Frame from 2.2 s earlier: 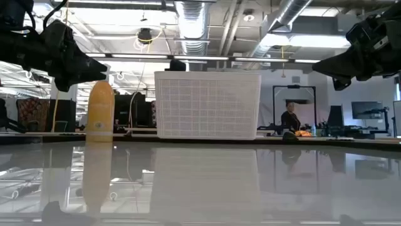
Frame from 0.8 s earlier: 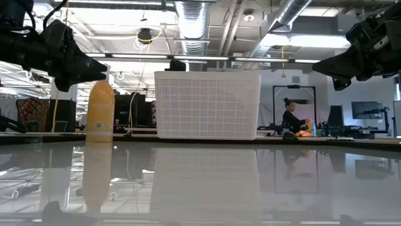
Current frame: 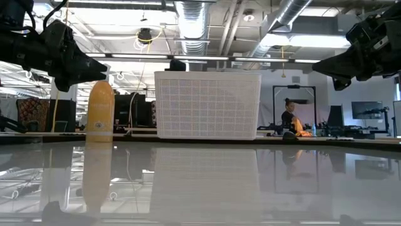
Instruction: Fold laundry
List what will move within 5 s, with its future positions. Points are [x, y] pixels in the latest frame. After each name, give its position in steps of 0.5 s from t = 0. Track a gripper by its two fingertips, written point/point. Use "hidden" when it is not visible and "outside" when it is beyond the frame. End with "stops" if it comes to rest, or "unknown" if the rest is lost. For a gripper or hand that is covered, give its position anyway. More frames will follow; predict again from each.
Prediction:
robot's left gripper: [106, 78]/[107, 72] [106, 78]/[107, 72] [106, 78]/[107, 72] [106, 78]/[107, 72] [107, 74]/[108, 67] [107, 67]/[109, 59] [126, 60]/[128, 53] [144, 87]/[149, 85] [153, 94]/[155, 91] stops
robot's right gripper: [312, 71]/[311, 72] [312, 71]/[311, 72] [312, 71]/[311, 72] [312, 71]/[311, 72] [312, 71]/[311, 72] [310, 48]/[309, 49] [307, 25]/[307, 26] [257, 31]/[258, 32] [213, 44]/[216, 44] [212, 74]/[215, 71] [206, 79]/[207, 78]

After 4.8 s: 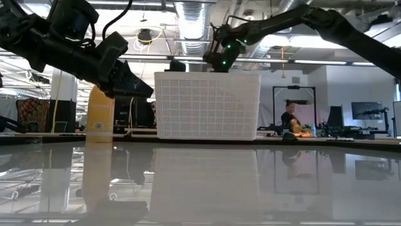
dark blue jeans: [200, 97] [200, 85] [213, 51] [227, 42] [237, 51] [246, 56] [247, 59] [276, 113] [255, 105] [261, 96] [263, 101]
white plastic laundry basket: [207, 105] [207, 105] [207, 105] [207, 105] [207, 105] [209, 104] [214, 100] [219, 100] stops
robot's left gripper: [152, 94]/[153, 91] [152, 94]/[153, 92] [152, 93]/[153, 92] [152, 93]/[153, 91] [140, 114]/[138, 111] [126, 120]/[123, 117] [125, 118]/[124, 114] [137, 106]/[139, 100] [163, 69]/[163, 62] [170, 54]/[171, 54] [161, 51]/[163, 54]
robot's right gripper: [206, 82]/[210, 78] [202, 33]/[202, 32] outside outside outside outside outside outside [332, 102]/[329, 105] [337, 52]/[334, 57] [349, 65]/[337, 75]

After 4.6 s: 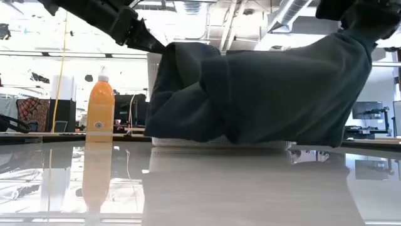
dark blue jeans: [262, 94] [263, 103] [265, 112] [266, 117] [266, 117] [266, 117] [267, 115] [276, 110] [302, 100] [294, 100] [294, 100]
white plastic laundry basket: [219, 100] [222, 101] stops
robot's left gripper: [168, 51]/[169, 52] [161, 55]/[163, 58] [164, 65]/[164, 68] [164, 73]/[163, 74] [168, 69]/[168, 69] stops
robot's right gripper: [340, 59]/[336, 64] [350, 56]/[338, 67] [340, 45]/[331, 53] [308, 68]/[311, 71] [306, 58]/[313, 60] [303, 67]/[311, 68] [283, 78]/[289, 79] [284, 23]/[284, 24] outside [318, 66]/[315, 69] [297, 38]/[292, 47]

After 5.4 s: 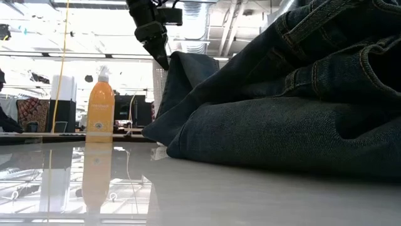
dark blue jeans: [294, 100] [294, 100] [291, 98] [290, 94] [306, 99] [309, 93] [311, 99] [314, 108] stops
white plastic laundry basket: [224, 102] [221, 103] [221, 103] [221, 102] [214, 104] [209, 106] [205, 106] [202, 106] stops
robot's left gripper: [169, 69]/[169, 69] [166, 71]/[166, 71] [165, 72]/[165, 72] [166, 72]/[166, 72] [165, 74]/[165, 74] [159, 78]/[159, 78] [155, 79]/[155, 79] [151, 79]/[151, 79] [153, 75]/[151, 77] [158, 50]/[157, 49] [218, 34]/[215, 30]
robot's right gripper: [260, 39]/[263, 49] [218, 68]/[224, 80] [196, 38]/[192, 51] outside [347, 1]/[345, 2] outside [381, 79]/[379, 81] [348, 83]/[343, 89] [350, 77]/[344, 83] [334, 41]/[317, 65] [359, 15]/[339, 46]

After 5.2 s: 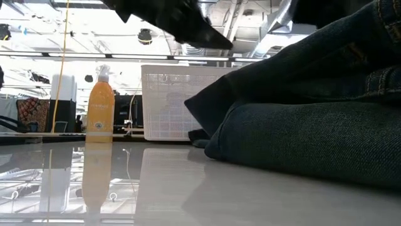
dark blue jeans: [317, 109] [323, 109] [332, 110] [281, 107] [230, 103] [199, 100] [199, 101] [199, 102] [199, 102] [199, 103] [206, 105]
robot's left gripper: [234, 46]/[232, 44] [244, 87]/[244, 87] [239, 135]/[240, 136] [153, 168]/[153, 168] [90, 106]/[89, 106] [89, 71]/[80, 63] outside outside [112, 3]/outside [118, 7]/[2, 18] [171, 32]/[105, 87]
robot's right gripper: [368, 22]/[351, 51] [398, 52]/[380, 74] [351, 33]/[329, 53] [396, 28]/[373, 51] [392, 32]/[358, 56] outside/[375, 23] outside outside outside outside outside

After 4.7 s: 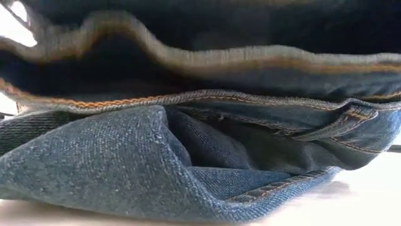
dark blue jeans: [199, 104] [210, 105] [198, 108] [195, 106] [205, 97] [215, 88] [212, 89] [202, 95] stops
robot's left gripper: [121, 38]/outside [185, 25]/[134, 75] [207, 13]/[206, 16] outside outside outside outside outside outside outside outside

